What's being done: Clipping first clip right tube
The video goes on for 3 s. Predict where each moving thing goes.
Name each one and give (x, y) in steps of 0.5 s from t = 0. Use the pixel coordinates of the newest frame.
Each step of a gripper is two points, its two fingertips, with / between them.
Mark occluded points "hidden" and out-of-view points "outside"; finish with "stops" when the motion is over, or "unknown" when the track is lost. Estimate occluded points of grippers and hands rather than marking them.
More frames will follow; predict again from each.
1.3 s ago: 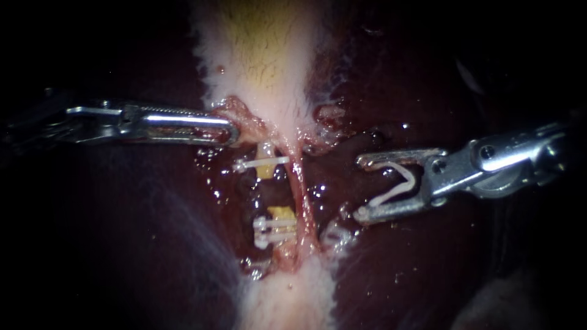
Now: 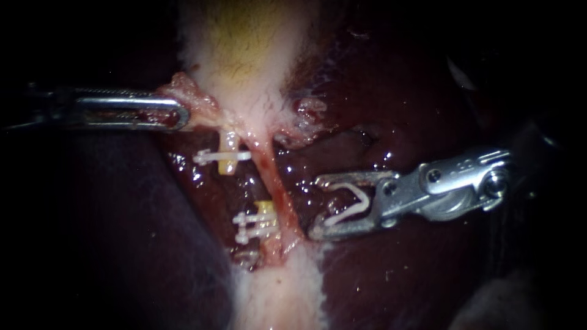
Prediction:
white surgical clip: (345, 205) (309, 220) (273, 235) (279, 249) (281, 259) (273, 248) (273, 237)
right gripper: (316, 182)/(310, 234) (282, 199)/(277, 249) (249, 216)/(245, 264) (242, 235)/(248, 282) (235, 251)/(249, 291) (231, 250)/(241, 268) (233, 243)/(242, 252)

